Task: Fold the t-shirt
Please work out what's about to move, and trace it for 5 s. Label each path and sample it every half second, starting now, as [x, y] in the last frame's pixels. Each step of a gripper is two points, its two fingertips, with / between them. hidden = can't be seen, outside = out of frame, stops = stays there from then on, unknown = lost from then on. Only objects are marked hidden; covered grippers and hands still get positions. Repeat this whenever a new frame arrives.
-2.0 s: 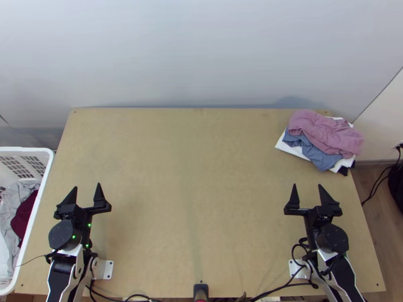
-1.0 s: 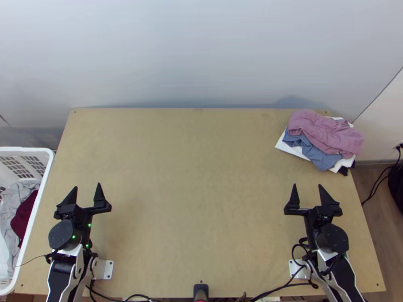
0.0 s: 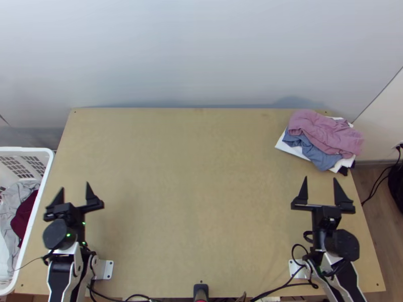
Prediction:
maroon t-shirt: [23, 218] [23, 218] [23, 218] [23, 218] [23, 218] [23, 218] [23, 218] [16, 198] [40, 138] [88, 159] [132, 173]
robot's left gripper: [64, 187]/[89, 182] [19, 170]/[45, 157] outside outside [5, 229]/[16, 212] [19, 237]/[27, 224] [11, 223]/[11, 223] outside [26, 102]/[26, 102] [128, 130]/[128, 130] [192, 162]/[192, 162]
robot's right gripper: [304, 175]/[335, 177] [313, 154]/[346, 158] [311, 145]/[344, 149] [305, 147]/[337, 149] [301, 149]/[332, 149] [299, 147]/[330, 147] [298, 146]/[329, 146] [301, 139]/[333, 140] [307, 132]/[341, 134] [309, 131]/[343, 132] [310, 127]/[344, 129]

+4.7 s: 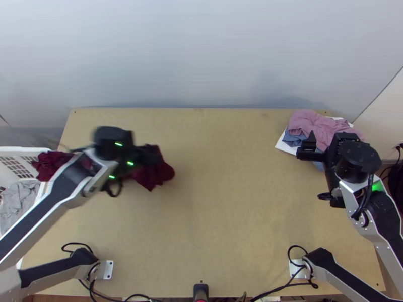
maroon t-shirt: [107, 167] [149, 177] [165, 181] [174, 182] [183, 184] stops
robot's left gripper: [156, 147]/[156, 147] [217, 166]/[217, 166] [254, 169]/[266, 175] [202, 164]/[225, 172] [131, 174]/[153, 175] [102, 180]/[123, 175] [93, 183]/[113, 175] [95, 175]/[113, 166] [102, 173]/[120, 165] [108, 164]/[109, 164] [105, 165]/[105, 165]
robot's right gripper: [309, 130]/[343, 131] [312, 127]/[346, 130] [317, 128]/[349, 134] [311, 124]/[343, 130] [297, 128]/[328, 130] [260, 129]/[289, 126] [206, 150]/[230, 142] [173, 164]/[194, 155] [168, 168]/[189, 159] [164, 166]/[185, 157] [146, 170]/[166, 160]

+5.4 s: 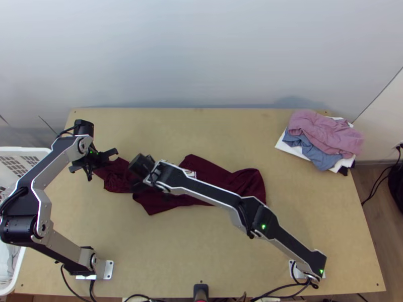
maroon t-shirt: [185, 184] [185, 184] [184, 184] [178, 172] [169, 152] [149, 103] [159, 77] [173, 91] [178, 119] [177, 141] [176, 147]
robot's left gripper: [103, 166]/[103, 166] [100, 169]/[100, 169] [100, 167]/[100, 167] [89, 141]/[89, 141] [52, 98]/[52, 98] outside outside outside outside [23, 65]/[23, 65] [68, 64]/[68, 64]
robot's right gripper: [137, 181]/[156, 171] [124, 192]/[142, 180] [133, 185]/[134, 184] [147, 149]/[147, 149] [192, 97]/[192, 97] [268, 34]/[268, 34] [322, 3]/[323, 3] outside [383, 20]/[384, 20] [287, 68]/[287, 68] [269, 80]/[269, 80]

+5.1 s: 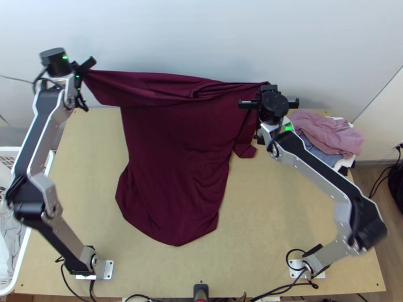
maroon t-shirt: [176, 148] [177, 150] [178, 154] [179, 164] stops
robot's left gripper: [74, 65]/[74, 65] [91, 71]/[91, 71] [93, 79]/[93, 79] [89, 85]/[101, 77] [93, 84]/[109, 71] [123, 112]/[145, 106] [166, 151]/[188, 155] [190, 181]/[210, 192] [195, 198]/[214, 211] [202, 210]/[218, 226] [200, 219]/[215, 236]
robot's right gripper: [269, 82]/[269, 82] [263, 90]/[264, 90] [257, 92]/[257, 92] [234, 97]/[251, 99] [228, 95]/[249, 98] [241, 91]/[264, 95] [254, 99]/[279, 102] [258, 118]/[283, 119] [249, 136]/[272, 135] [248, 142]/[270, 141] [248, 141]/[270, 140]

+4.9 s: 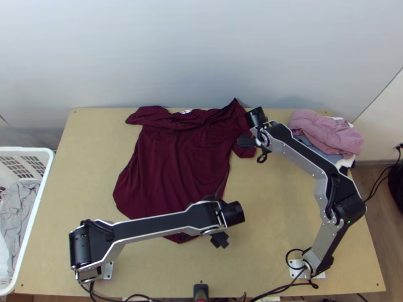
maroon t-shirt: [179, 167] [179, 167] [179, 166] [178, 164] [177, 159] [175, 156] [174, 153] [174, 150] [169, 144] [169, 128] [185, 114]
robot's left gripper: [200, 218]/[216, 234] [200, 221]/[214, 237] [206, 222]/[206, 222] [196, 208]/[196, 208] [176, 189]/[176, 189] [161, 179]/[161, 179] [154, 175]/[154, 175] [149, 170]/[149, 170] [132, 144]/[132, 144] [101, 106]/[101, 106] [50, 71]/[50, 71]
robot's right gripper: [248, 141]/[270, 140] [249, 140]/[270, 139] [249, 140]/[270, 139] [242, 142]/[262, 141] [237, 147]/[257, 146] [239, 148]/[258, 147] [243, 150]/[257, 149] [251, 144]/[251, 144] [263, 118]/[264, 118] [291, 87]/[292, 87] [356, 60]/[356, 60]

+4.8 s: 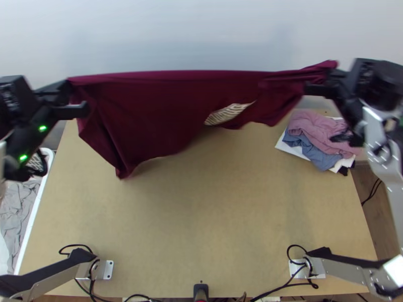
maroon t-shirt: [178, 106] [200, 129] [203, 164] [199, 176] [196, 171] [192, 163] [191, 162] [191, 166] stops
robot's left gripper: [68, 78]/[68, 78] [3, 74]/[3, 74] [12, 122]/[12, 122] [99, 123]/[99, 123] [108, 116]/[108, 116] [112, 108]/[112, 108] [115, 110]/[115, 110] [108, 116]/[122, 110] [101, 133]/[121, 127] [98, 176]/[120, 172] [100, 209]/[123, 209]
robot's right gripper: [329, 66]/[330, 66] outside outside [319, 93]/[320, 93] [275, 90]/[276, 90] [262, 89]/[262, 89] [251, 93]/[251, 93] [236, 103]/[255, 103] [243, 96]/[265, 95] [254, 110]/[279, 110] [265, 147]/[291, 145]

